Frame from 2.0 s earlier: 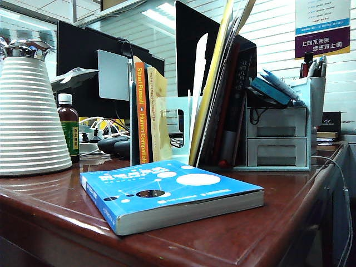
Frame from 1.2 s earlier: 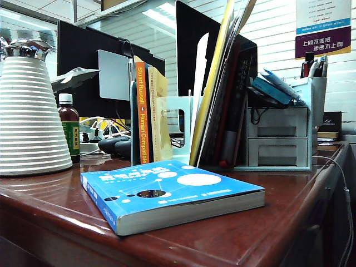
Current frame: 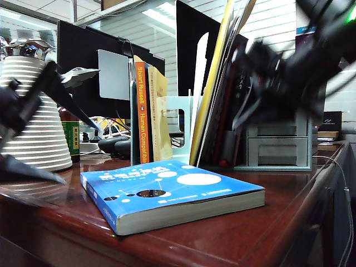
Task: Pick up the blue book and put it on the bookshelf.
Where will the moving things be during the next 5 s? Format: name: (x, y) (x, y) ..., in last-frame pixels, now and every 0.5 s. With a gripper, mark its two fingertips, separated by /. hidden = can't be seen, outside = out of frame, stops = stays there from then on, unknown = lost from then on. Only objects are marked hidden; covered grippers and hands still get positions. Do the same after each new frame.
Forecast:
blue book: (169, 195) (174, 194) (183, 193) (183, 193) (162, 192) (158, 185) (154, 181) (135, 55) (143, 1) (154, 11) (164, 24)
robot's left gripper: (68, 181)/(101, 133) (102, 203)/(135, 153) (110, 201)/(140, 151) (110, 201)/(140, 151) (111, 201)/(141, 151) (139, 198)/(164, 158) (147, 173)/(151, 165) (124, 34)/(126, 25) outside outside (161, 4)/(167, 1)
robot's right gripper: (232, 131)/(232, 131) (236, 147)/(236, 147) (240, 174)/(240, 174) (239, 188)/(239, 188) (206, 192)/(206, 192) (202, 191)/(202, 191) (207, 172)/(207, 172) (227, 71)/(227, 71) outside outside outside

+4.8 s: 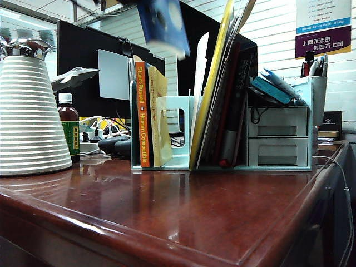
blue book: (162, 16) (166, 35) (172, 67) (180, 110) stops
robot's left gripper: outside (164, 29)/(170, 27) (169, 42)/(184, 37) (175, 44)/(188, 38) outside outside (29, 3)/(29, 3) (21, 40)/(22, 40) outside outside outside
robot's right gripper: outside outside outside outside outside outside (324, 49)/(324, 49) (326, 75)/(326, 75) (327, 76)/(327, 76) (327, 78)/(327, 78) (327, 79)/(327, 79)

